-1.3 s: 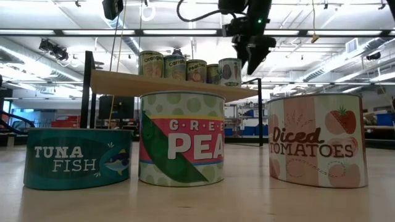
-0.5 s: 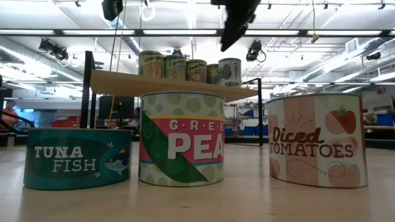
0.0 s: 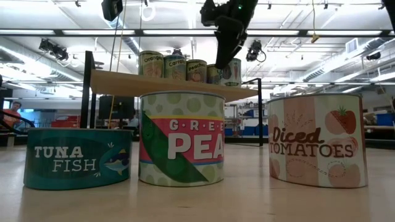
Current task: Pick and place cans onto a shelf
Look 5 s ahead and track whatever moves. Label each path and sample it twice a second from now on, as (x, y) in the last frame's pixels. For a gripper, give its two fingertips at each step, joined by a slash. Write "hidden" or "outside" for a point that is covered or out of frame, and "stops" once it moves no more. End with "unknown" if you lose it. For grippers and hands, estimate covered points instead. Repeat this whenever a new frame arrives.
diced tomatoes can: (317, 140) (317, 140) (317, 140) (317, 140) (317, 140) (317, 140) (317, 140) (317, 140) (307, 140) (275, 110) (235, 53)
robot's left gripper: outside outside outside outside outside outside outside stops
robot's right gripper: (217, 67)/(221, 68) (224, 74)/(226, 73) (227, 52)/(224, 61) outside/(227, 27) (291, 5)/(253, 52) (283, 24)/(245, 64) (303, 40)/(249, 75) (327, 101)/(264, 111) (332, 138)/(273, 135) (291, 119)/(253, 118) (237, 46)/(226, 54)

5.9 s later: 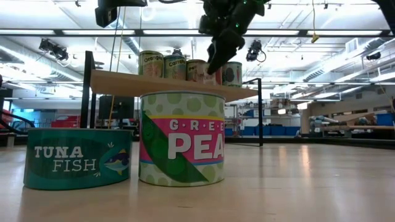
robot's left gripper: (146, 4)/outside (145, 4)/outside (144, 2)/outside (144, 1)/outside outside outside outside outside outside outside outside
robot's right gripper: (208, 72)/(205, 73) (212, 77)/(205, 76) (210, 69)/(203, 63) (216, 70)/(208, 61) (220, 55)/(214, 46) (216, 15)/(212, 25) outside/(216, 16) outside/(233, 15) outside/(256, 28) outside/(320, 31) outside

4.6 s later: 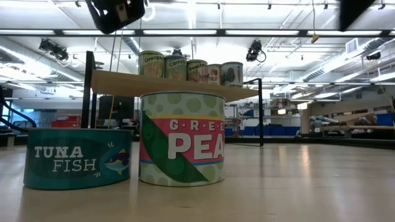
green peas can: (181, 139) (181, 139) (181, 139) (181, 139) (181, 139) (181, 139) (181, 139) (181, 139) (181, 139) (182, 139) (194, 117)
robot's left gripper: outside (208, 14)/outside (196, 62)/(209, 10) (191, 60)/(194, 4) (187, 60)/outside (180, 59)/outside (181, 41)/outside (174, 66)/(157, 34) (196, 86)/(193, 66) (195, 119)/(193, 114) (197, 132)/(199, 131)
robot's right gripper: outside/(341, 33) outside outside outside outside outside outside outside outside outside outside

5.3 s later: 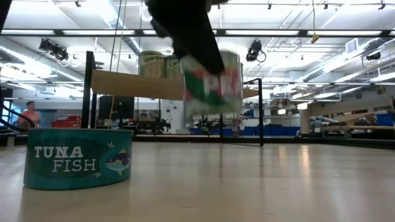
green peas can: (212, 83) (199, 76) (186, 69) (182, 70) (183, 71) (183, 71) (185, 68) (185, 68) (183, 70) stops
robot's left gripper: (219, 90)/(220, 77) (210, 55)/(206, 48) (192, 66)/(186, 61) (189, 71)/(183, 68) (190, 70)/(184, 69) (190, 70)/(187, 68) (190, 69)/(188, 66) (192, 64)/(189, 65) (189, 66)/(186, 67) (188, 67)/(185, 68) (190, 63)/(186, 61)
robot's right gripper: outside outside/(328, 22) (304, 14)/(302, 33) (297, 19)/(297, 37) (294, 18)/(295, 37) (292, 18)/(293, 38) (290, 13)/(291, 37) (276, 24)/(279, 41) (205, 22)/(214, 36) (192, 31)/(201, 45) (189, 33)/(196, 46)

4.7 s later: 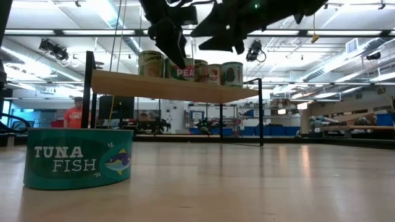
green peas can: (181, 70) (181, 69) (181, 67) (180, 66) (180, 64) (177, 64) (174, 65) (175, 65) (175, 65) (179, 64) (184, 66)
robot's left gripper: (188, 67)/(184, 67) (192, 61)/(188, 60) (192, 61)/(188, 59) (194, 58)/(190, 56) (189, 62)/(188, 57) (186, 63)/(183, 60) (187, 62)/(184, 60) (187, 62)/(184, 60) (187, 62)/(185, 60) (192, 59)/(191, 56) (188, 68)/(194, 63)
robot's right gripper: (192, 35)/(200, 47) (186, 36)/(193, 48) (182, 42)/(189, 54) (182, 43)/(188, 55) (183, 47)/(190, 59) (188, 43)/(194, 56) (234, 40)/(239, 54) (271, 21)/(272, 39) (276, 1)/(274, 20) outside/(265, 5) outside

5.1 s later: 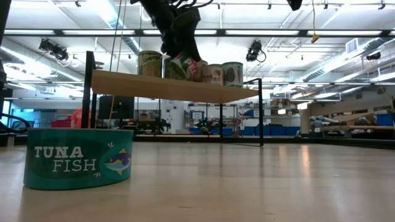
green peas can: (185, 66) (184, 67) (182, 69) (180, 70) stops
robot's left gripper: (191, 66)/(199, 60) (191, 66)/(199, 60) (191, 65)/(200, 59) (188, 68)/(200, 59) (193, 62)/(204, 56) (197, 56)/(206, 49) (200, 46)/(204, 37) (172, 35)/(175, 21) (173, 44)/(171, 42) (183, 54)/(180, 53) (185, 57)/(185, 57)

